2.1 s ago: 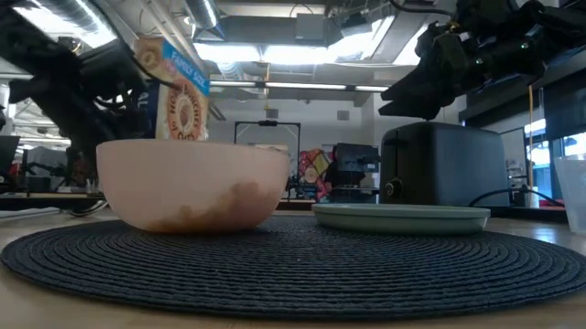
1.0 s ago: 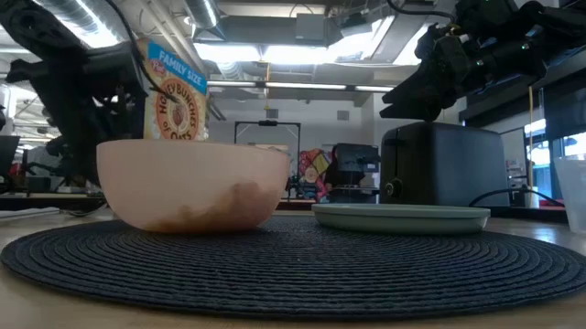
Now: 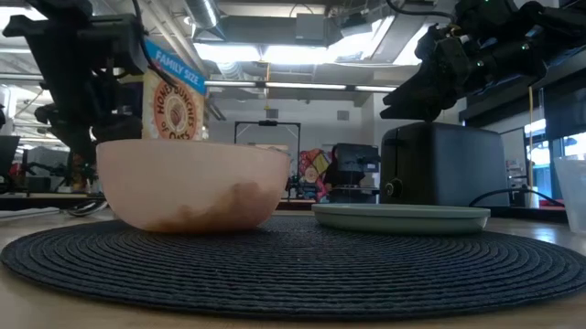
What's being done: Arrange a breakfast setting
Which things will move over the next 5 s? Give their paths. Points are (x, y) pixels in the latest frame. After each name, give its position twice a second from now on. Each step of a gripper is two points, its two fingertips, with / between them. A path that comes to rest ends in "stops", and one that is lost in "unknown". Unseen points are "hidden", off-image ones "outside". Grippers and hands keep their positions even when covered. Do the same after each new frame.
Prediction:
robot's left gripper: (95, 161)/(120, 172) (85, 172)/(109, 178) (87, 162)/(110, 162) (162, 119)/(180, 92) (257, 75)/(270, 50) (291, 63)/(302, 39) (291, 68)/(301, 48) (290, 71)/(301, 51) (290, 71)/(301, 51) (289, 74)/(300, 54) (289, 75)/(300, 56)
robot's right gripper: (383, 102)/(381, 114) (383, 102)/(381, 115) (381, 86)/(377, 103) (382, 42)/(369, 63) (369, 39)/(368, 48) (409, 90)/(410, 89) (431, 121)/(430, 119) (430, 122)/(429, 121) (426, 128)/(426, 128) stops

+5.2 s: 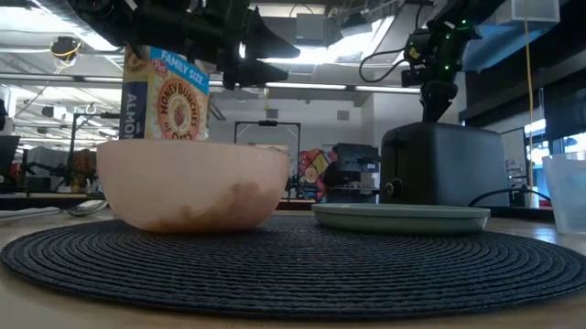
slice of brown toast: hidden hidden hidden hidden hidden hidden hidden hidden (436, 132) (437, 118) (439, 81)
robot's left gripper: (289, 75)/(300, 57) (287, 78)/(299, 61) (287, 78)/(299, 61) (286, 79)/(298, 63) (286, 79)/(298, 63) (286, 79)/(298, 63) (286, 79)/(298, 63) (286, 79)/(298, 63) (285, 81)/(297, 67) stops
robot's right gripper: (424, 131)/(423, 131) (426, 133)/(425, 133) (428, 132)/(428, 132) (430, 126)/(431, 124) (438, 128)/(436, 126) (431, 131)/(430, 130) (431, 132)/(431, 132) (432, 132)/(432, 132) (427, 108)/(427, 108) (427, 91)/(427, 92) (431, 51)/(431, 52)

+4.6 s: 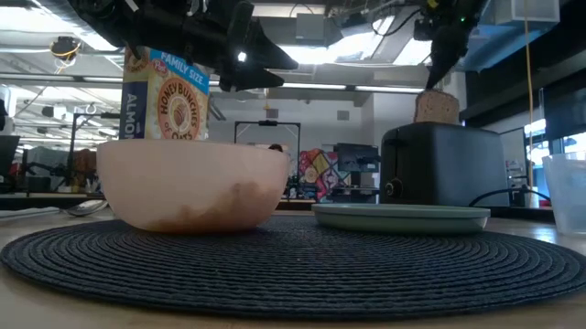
slice of brown toast: (437, 114) (439, 72) (440, 157) (445, 203) stops
robot's left gripper: (285, 82)/(297, 67) (284, 83)/(297, 68) (287, 81)/(298, 64) (293, 57)/(302, 37) (291, 62)/(301, 44) (291, 63)/(301, 45) (290, 64)/(301, 47) (290, 65)/(300, 48) (290, 67)/(300, 51) (288, 70)/(299, 56) (286, 74)/(298, 61)
robot's right gripper: (428, 87)/(428, 87) (430, 44)/(430, 44) (414, 9)/(414, 9) (417, 43)/(417, 43) (423, 128)/(423, 128) (437, 165)/(437, 165) (427, 143)/(427, 143) (439, 182)/(437, 183) (441, 173)/(433, 177) (454, 179)/(437, 166) (448, 204)/(438, 187)

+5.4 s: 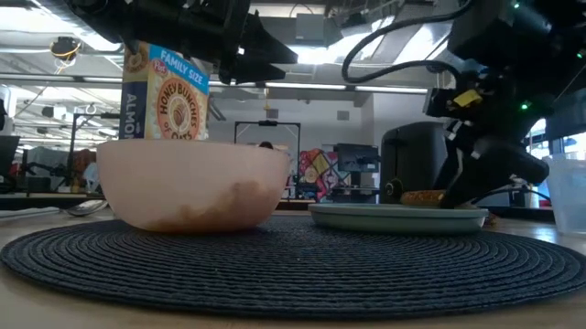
slice of brown toast: (445, 204) (444, 204) (443, 205) (442, 198) (439, 187) (432, 201) (432, 201) (433, 201) (431, 202) (426, 193) (411, 148)
clear plastic bin: (573, 194) (573, 194) (573, 194) (573, 194) (573, 194) (573, 194) (573, 194) (570, 196) (562, 197) (556, 197) (553, 196)
robot's left gripper: (286, 74)/(298, 61) (286, 75)/(298, 62) (286, 75)/(298, 62) (286, 75)/(298, 62) (289, 73)/(298, 61) (312, 90)/(319, 82) (310, 94)/(318, 89) stops
robot's right gripper: (441, 207)/(435, 194) (440, 215)/(434, 201) (433, 206)/(430, 196) (437, 204)/(435, 199) (434, 158)/(433, 156) (439, 149)/(437, 148) (479, 201)/(468, 189) (474, 223)/(464, 204) (453, 215)/(445, 195) (443, 217)/(439, 207) (431, 183)/(431, 182)

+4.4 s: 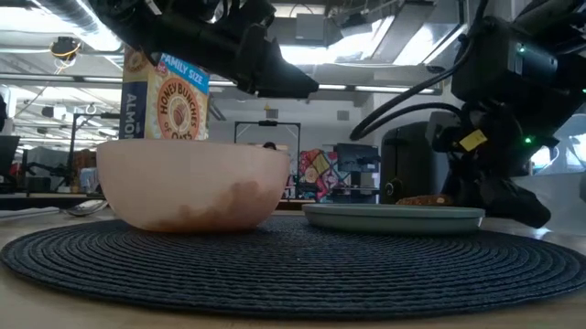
slice of brown toast: (428, 202) (414, 157) (400, 111) (392, 83) (389, 118) (387, 167) (386, 202) stops
robot's left gripper: (310, 94)/(317, 90) (310, 94)/(317, 90) (327, 94)/(332, 86) (367, 98)/(376, 90) (368, 102)/(371, 100) (353, 131)/(355, 129) (348, 137)/(351, 134) (340, 106)/(346, 99) (342, 81)/(349, 74) (351, 63)/(360, 48) (350, 68)/(358, 55)
robot's right gripper: (445, 221)/(440, 207) (436, 199)/(436, 197) (418, 114)/(418, 113) (408, 65)/(407, 66) (407, 55)/(405, 57) (401, 36)/(398, 48) (419, 81)/(417, 88) (443, 80)/(442, 88) (457, 83)/(450, 89) (502, 103)/(496, 107) (576, 115)/(558, 124)

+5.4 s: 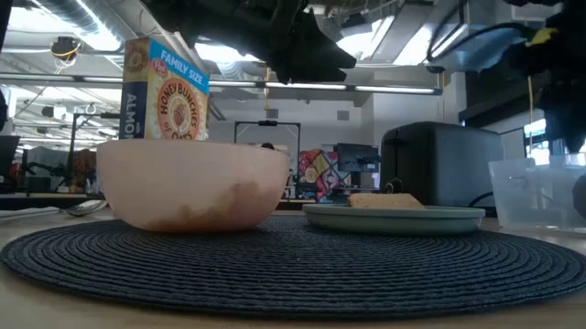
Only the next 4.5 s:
dark red jam jar: (583, 196) (583, 196) (579, 194) (560, 195) (559, 174) (511, 132) (451, 72) (417, 46) (401, 41) (399, 40)
robot's left gripper: (346, 76)/(354, 65) (343, 81)/(352, 72) (343, 83)/(351, 73) (342, 83)/(351, 74) (340, 85)/(349, 77) (340, 84)/(349, 77) (359, 37)/(368, 20) (366, 6)/outside (380, 5)/outside (396, 15)/outside
robot's right gripper: outside/(579, 151) outside outside outside (563, 193)/(553, 195) (520, 149)/(514, 159) (442, 89)/(431, 98) (397, 58)/(389, 65) (379, 53)/(377, 58) (379, 57)/(377, 60)

